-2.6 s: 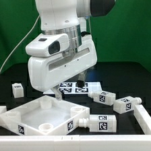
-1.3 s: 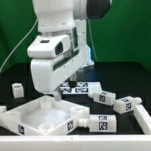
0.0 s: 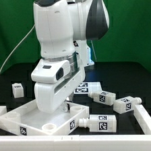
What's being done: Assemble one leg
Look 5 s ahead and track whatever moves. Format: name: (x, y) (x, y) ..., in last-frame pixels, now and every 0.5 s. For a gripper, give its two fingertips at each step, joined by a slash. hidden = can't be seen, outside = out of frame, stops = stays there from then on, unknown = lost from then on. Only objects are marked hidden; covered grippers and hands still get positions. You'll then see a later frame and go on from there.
white square tabletop: (45, 117) (47, 118) (48, 119) (46, 120) stops
white table leg: (99, 123) (102, 124) (106, 125) stops
gripper: (67, 110)/(68, 108) (64, 108)/(65, 106) (60, 108)/(61, 107) (60, 108)/(61, 107) (68, 102)/(74, 92) (96, 99)/(109, 90) (96, 99)/(110, 91) (105, 98)/(119, 90) (107, 90)/(123, 83) (103, 84)/(118, 78) (99, 89)/(115, 82)

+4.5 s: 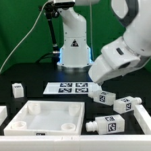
white table leg: (103, 98) (103, 98) (103, 98) (101, 91) (99, 85) (92, 72) (86, 66) (64, 48) (61, 51) (56, 59) (60, 75)
gripper: (103, 84)/(118, 78) (99, 89)/(115, 82) (97, 99)/(112, 92) (98, 100)/(110, 94) (100, 91)/(107, 88) (89, 70)/(96, 66) (81, 64)/(89, 61) (59, 50)/(68, 48) (57, 56)/(66, 54) (50, 61)/(60, 59) (55, 78)/(66, 75)

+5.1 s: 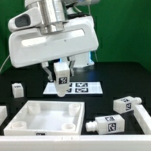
white table leg: (62, 79) (55, 80) (60, 90) (65, 99) (71, 109) (68, 112) (65, 113) stops
gripper: (56, 80)/(67, 77) (46, 81)/(58, 79) (52, 98)/(65, 96) (54, 104)/(67, 102) (64, 109)/(77, 107) (59, 113)/(72, 112) (49, 113)/(77, 112) (49, 98)/(80, 94) (56, 96)/(86, 91) (46, 93)/(76, 91) (46, 100)/(78, 98)

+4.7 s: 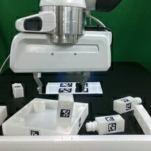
white table leg: (65, 113) (65, 113) (65, 113) (66, 111) (68, 110) (68, 109) (67, 110) (67, 110) (67, 110) (66, 111) (64, 111)
gripper: (46, 93)/(76, 92) (48, 102)/(80, 100) (59, 104)/(72, 103) (59, 103)/(73, 103) (59, 100)/(70, 100) (60, 98)/(71, 100) (60, 99)/(88, 99) (49, 103)/(79, 101) (54, 103)/(76, 101) (58, 103)/(71, 102) (57, 103)/(69, 103)

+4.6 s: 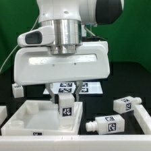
white square tabletop: (44, 120) (46, 119) (47, 119) (49, 118) (49, 118) (49, 118) (49, 118) (47, 118) (43, 121) (42, 122) (41, 124)
white table leg: (66, 111) (63, 111) (60, 112) (58, 112) (58, 112) (58, 112) (57, 112) (57, 113) (60, 114) (62, 114) (65, 114)
gripper: (58, 103)/(71, 102) (56, 103)/(68, 103) (60, 103)/(67, 104) (54, 102)/(76, 103) (46, 104)/(75, 103) (39, 104)/(69, 101) (45, 103)/(63, 101) (49, 103)/(63, 102) (57, 104)/(67, 105) (57, 104)/(71, 106) (47, 105)/(77, 104)

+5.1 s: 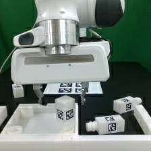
white square tabletop: (41, 124) (41, 124) (41, 124) (41, 124) (47, 124) (49, 124) stops
white table leg: (65, 114) (66, 114) (67, 114) (67, 114) (71, 115) (72, 115) (73, 115) stops
gripper: (47, 105)/(78, 104) (53, 105)/(83, 102) (59, 105)/(75, 103) (61, 104)/(74, 103) (62, 104)/(74, 104) (63, 104)/(77, 105) (54, 104)/(85, 103) (53, 105)/(83, 103) (66, 105)/(93, 98) (67, 106)/(93, 99) (62, 109)/(86, 100)

